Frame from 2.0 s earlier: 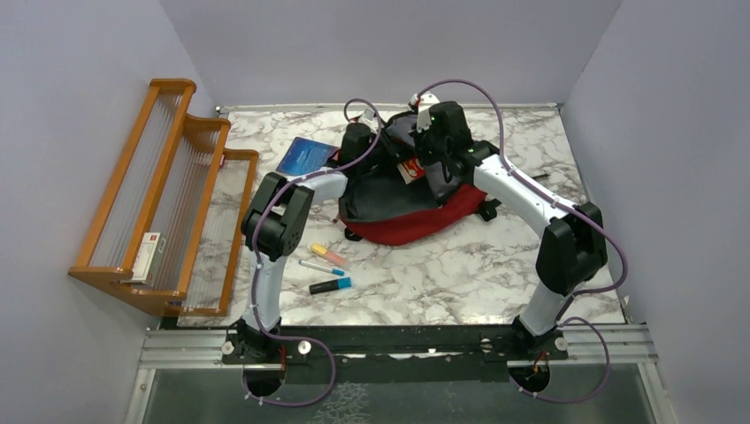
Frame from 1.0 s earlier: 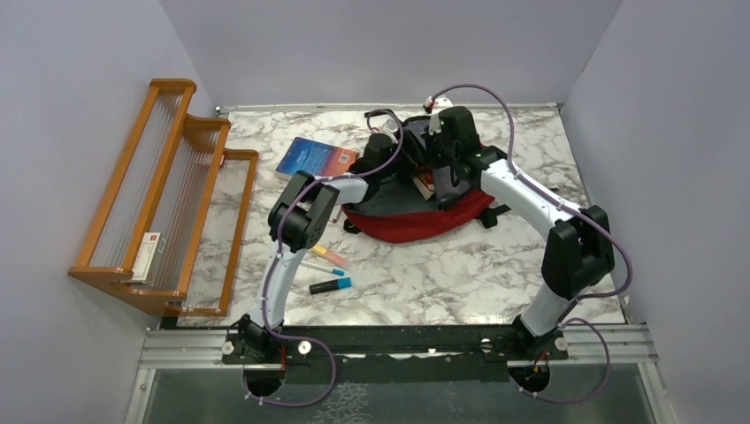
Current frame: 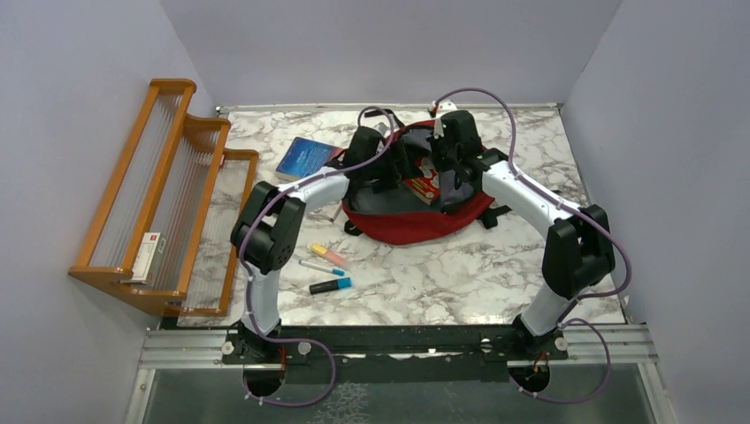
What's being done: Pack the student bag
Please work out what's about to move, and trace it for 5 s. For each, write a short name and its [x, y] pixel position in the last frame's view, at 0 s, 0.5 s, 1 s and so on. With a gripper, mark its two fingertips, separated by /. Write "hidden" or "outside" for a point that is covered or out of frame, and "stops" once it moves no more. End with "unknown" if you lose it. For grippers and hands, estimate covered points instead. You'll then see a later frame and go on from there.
red backpack: [418, 185] [426, 185] [439, 186] [446, 187] stops
red book: [425, 180] [432, 180] [444, 180] [450, 182] [450, 183] [450, 183] [450, 183] [450, 183] [450, 183] hidden hidden
blue and orange book: [318, 163] [318, 163] [318, 163] [318, 163] [318, 163] [318, 163] [318, 163] [318, 163] [318, 166] [311, 177] [320, 171]
robot's left gripper: [399, 185]/[423, 175] [377, 165]/[399, 160] [315, 168]/[339, 157] [291, 172]/[317, 158] [287, 178]/[310, 159] [286, 187]/[309, 166] [288, 192]/[311, 172] [290, 198]/[313, 178] [289, 192]/[311, 172] [288, 192]/[311, 174] [298, 182]/[310, 174]
robot's right gripper: [439, 156]/[439, 156] [458, 149]/[458, 149] [475, 145]/[475, 145] [468, 148]/[479, 144] [414, 133]/[427, 131] [363, 163]/[374, 161] [346, 151]/[359, 148] [343, 159]/[356, 155] [346, 170]/[352, 166] [336, 192]/[340, 188] [342, 185]/[351, 177]

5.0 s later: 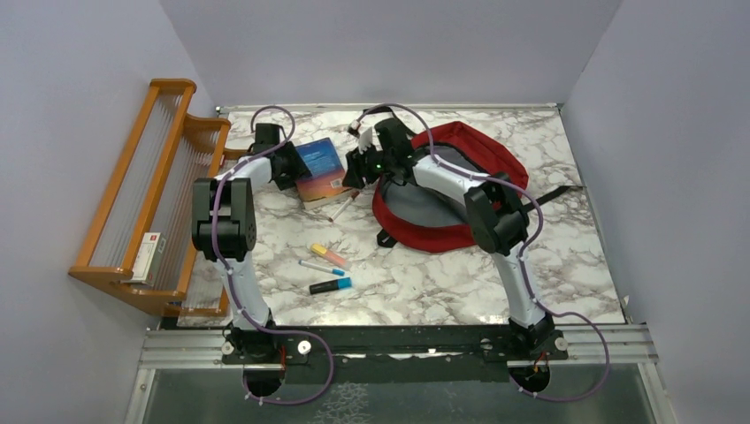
blue and orange book: [320, 171] [327, 165] [328, 165] [328, 165] [328, 165] [328, 165] [335, 148] [368, 133] [415, 164] [420, 197] [415, 204]
robot's left gripper: [298, 182]/[310, 174] [308, 173]/[310, 172] [307, 175]/[308, 174] [307, 176]/[309, 174] [307, 176]/[309, 174] [307, 175]/[308, 173] [274, 156]/[300, 141] [291, 127]/[318, 124] [358, 140]/[379, 163] [353, 166]/[372, 194] [364, 176]/[376, 209]
robot's right gripper: [342, 185]/[351, 178] [340, 164]/[355, 160] [344, 167]/[361, 168] [340, 169]/[352, 173] [340, 171]/[347, 176] [341, 175]/[345, 178] [339, 149]/[343, 150] [388, 124]/[394, 122] [430, 165]/[436, 160] [430, 192]/[434, 185] [434, 196]/[436, 188]

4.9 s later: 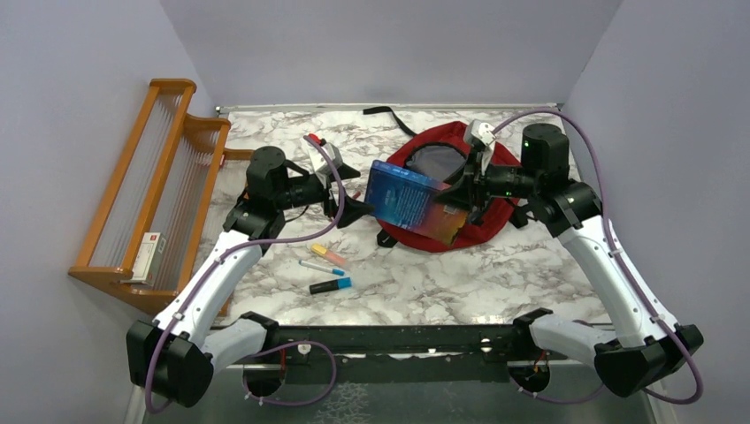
blue and orange book: [416, 203] [410, 212] [408, 211] [405, 206] [404, 206] [402, 205] [354, 172] [349, 176] [347, 178] [350, 178] [365, 171]
robot's left gripper: [363, 175]/[376, 206] [375, 188]/[379, 215] [385, 204]/[385, 220] [387, 209]/[387, 216] [388, 208]/[388, 216] [384, 206]/[386, 212] [343, 181]/[349, 182] [336, 184]/[343, 184] [336, 187]/[342, 187] [336, 187]/[343, 187] [359, 181]/[364, 177]
robot's right gripper: [434, 196]/[436, 188] [432, 205]/[432, 196] [429, 201]/[428, 192] [427, 193]/[426, 185] [427, 192]/[427, 180] [438, 167]/[449, 149] [445, 175]/[464, 166] [431, 191]/[449, 178] [437, 197]/[455, 181] [449, 180]/[449, 180] [445, 154]/[445, 154]

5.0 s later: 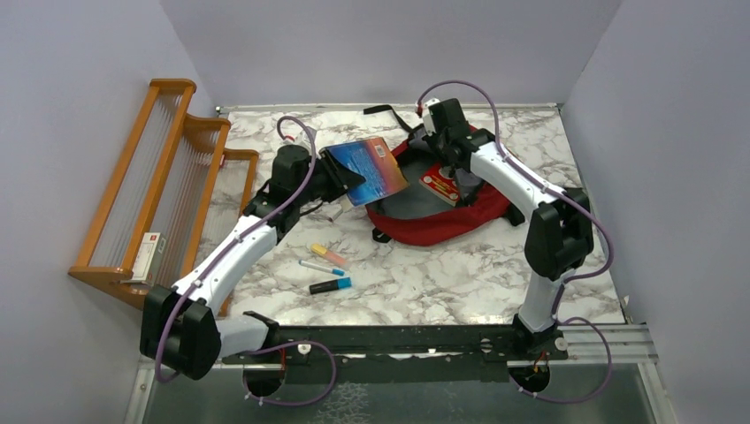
blue and orange book: [366, 171] [388, 175] [404, 169] [417, 164] [425, 168] [428, 171] [429, 173] [431, 175] [433, 178] [431, 180] hidden
robot's left gripper: [359, 181]/[364, 177] [386, 183]/[391, 179] [409, 176]/[413, 171] [430, 165]/[433, 161] [449, 168]/[453, 164] [447, 171]/[457, 163] [439, 181]/[457, 168] [426, 188]/[448, 177] [397, 193]/[423, 188] [328, 196]/[357, 188] [335, 196]/[363, 190]
robot's right gripper: [445, 155]/[445, 155] [444, 151]/[444, 151] [438, 146]/[438, 146] [437, 151]/[437, 151] [438, 154]/[438, 154] [439, 158]/[439, 158] [442, 158]/[442, 158] [443, 158]/[443, 158] [443, 163]/[443, 163] [420, 191]/[429, 186] [431, 170]/[456, 162]

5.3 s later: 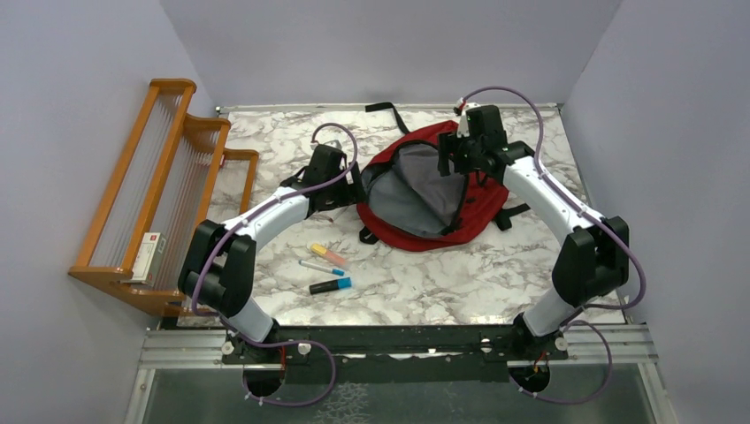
robot's left gripper: [339, 203]/[365, 197] [349, 202]/[373, 198] [355, 201]/[376, 198] [356, 201]/[375, 198] [352, 207]/[370, 205] [339, 194]/[362, 194] [393, 181]/[417, 190] [430, 196]/[450, 206] [441, 209]/[457, 219] [452, 214]/[466, 223] [451, 220]/[463, 228]
robot's right gripper: [440, 167]/[467, 162] [450, 171]/[475, 172] [436, 184]/[449, 184] [427, 196]/[434, 194] [412, 213]/[420, 207] [448, 205]/[467, 207] [480, 218]/[495, 229] [484, 214]/[495, 223] [484, 214]/[494, 222] [482, 216]/[487, 221] [483, 216]/[484, 217]

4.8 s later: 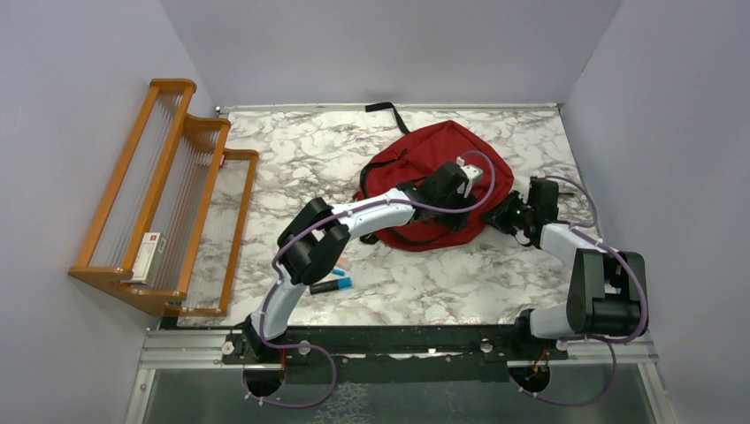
robot's left gripper: [451, 218]/[464, 226] [453, 224]/[465, 232] [454, 218]/[466, 225] [453, 218]/[464, 224] [452, 221]/[454, 223] [449, 218]/[449, 218] [438, 218]/[438, 218] [425, 210]/[425, 210] [388, 201]/[388, 201] [388, 185]/[388, 185] [381, 184]/[381, 184]
robot's right gripper: [483, 216]/[485, 218] [483, 216]/[484, 217] [484, 215]/[484, 215] [484, 215]/[485, 215] [484, 215]/[484, 215] [485, 215]/[485, 215] [487, 215]/[487, 215] [490, 214]/[490, 214] [491, 215]/[491, 215] [498, 200]/[512, 207] [465, 192]/[479, 189]

